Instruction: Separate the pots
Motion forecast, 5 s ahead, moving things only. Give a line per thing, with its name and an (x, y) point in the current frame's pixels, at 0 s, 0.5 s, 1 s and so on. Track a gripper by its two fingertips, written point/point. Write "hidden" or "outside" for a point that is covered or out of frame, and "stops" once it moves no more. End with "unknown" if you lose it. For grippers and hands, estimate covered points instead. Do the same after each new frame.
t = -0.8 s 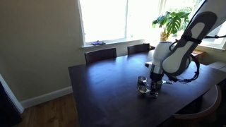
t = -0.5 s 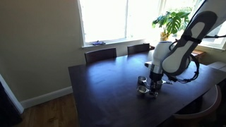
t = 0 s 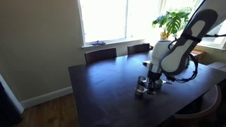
small steel measuring cup: (142, 89) (141, 88) (139, 84) (136, 80) (133, 77) (134, 76) (134, 75) (134, 79) (135, 82) stops
medium steel measuring cup: (141, 92) (140, 91) (139, 91) (138, 91) (137, 91) stops
gripper: (149, 92)/(149, 94) (147, 90)/(147, 92) (144, 86)/(144, 89) (141, 84)/(140, 86) (139, 79)/(139, 81) (139, 77)/(139, 80) (140, 78)/(139, 80) (139, 82)/(138, 83) (139, 85)/(138, 86) (140, 83)/(137, 86) (142, 77)/(138, 83)

